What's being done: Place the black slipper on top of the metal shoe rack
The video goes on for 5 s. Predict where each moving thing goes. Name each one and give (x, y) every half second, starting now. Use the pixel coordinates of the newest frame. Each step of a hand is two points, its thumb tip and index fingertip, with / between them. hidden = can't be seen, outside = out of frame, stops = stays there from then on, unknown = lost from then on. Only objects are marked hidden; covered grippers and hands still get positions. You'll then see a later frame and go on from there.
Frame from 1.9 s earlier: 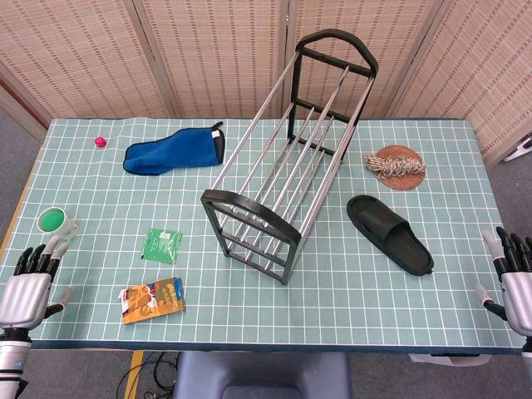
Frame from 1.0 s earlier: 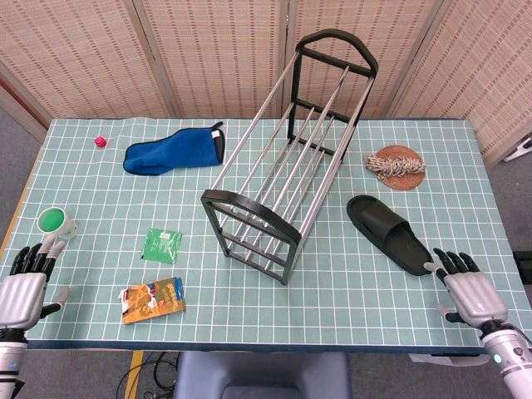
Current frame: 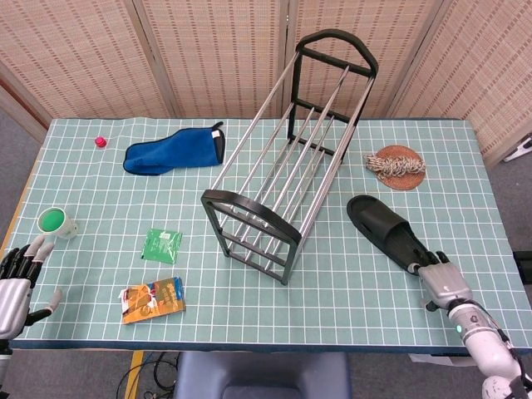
left robot hand: (59, 289)/(53, 244) (59, 290)/(53, 244) (59, 289)/(53, 244) (60, 288)/(55, 243) (59, 290)/(53, 244) (61, 289)/(55, 243) (58, 289)/(52, 241) (55, 288)/(47, 240) (49, 288)/(40, 241) (45, 289)/(35, 241) (45, 288)/(35, 241)
right robot hand: (421, 301)/(411, 267) (445, 292)/(435, 256) (451, 291)/(440, 256) (437, 297)/(424, 267) (447, 283)/(437, 250) (445, 275)/(440, 230) (429, 260)/(432, 214) (417, 259)/(422, 214) (405, 257)/(410, 213) (398, 254)/(402, 212) (398, 250)/(402, 210)

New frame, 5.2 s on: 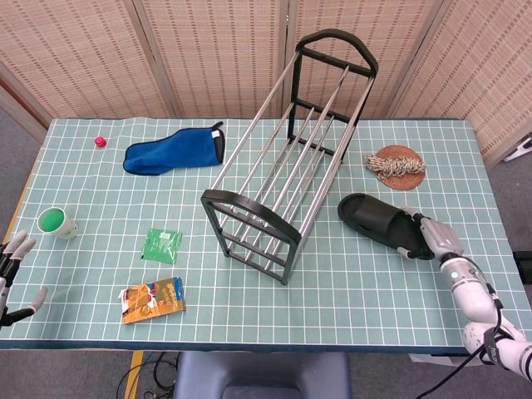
black slipper: (387, 225) (391, 219) (385, 207) (366, 186) (350, 169) (337, 158) (322, 150) (311, 146) (305, 148) (302, 148) (300, 150)
left robot hand: (45, 288)/(35, 241) (47, 286)/(37, 239) (46, 283)/(36, 237) (41, 284)/(29, 236) (35, 287)/(22, 238) (27, 291)/(13, 241) (22, 293)/(8, 243) (19, 293)/(3, 243) (15, 294)/(0, 244) stops
right robot hand: (398, 249)/(402, 209) (405, 245)/(409, 200) (401, 235)/(404, 185) (380, 214)/(383, 163) (364, 198)/(369, 148) (352, 187)/(357, 137) (337, 180)/(345, 131) (328, 176)/(335, 127) (320, 173)/(322, 123) (317, 173)/(321, 121) (317, 176)/(320, 122)

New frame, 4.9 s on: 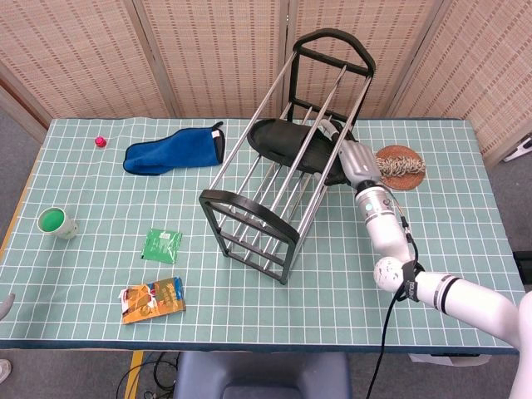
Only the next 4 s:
left robot hand: (13, 294)/(0, 244) (13, 296)/(0, 245) (16, 294)/(0, 244) (21, 290)/(6, 240) (25, 283)/(10, 234) (24, 284)/(7, 235) (24, 285)/(7, 236) (25, 284)/(9, 236) (26, 278)/(10, 230)
right robot hand: (316, 175)/(320, 121) (319, 180)/(320, 125) (322, 182)/(324, 123) (357, 196)/(362, 138) (384, 208)/(385, 158) (368, 214)/(366, 168) (357, 216)/(353, 171) (371, 220)/(367, 174) (426, 234)/(429, 183)

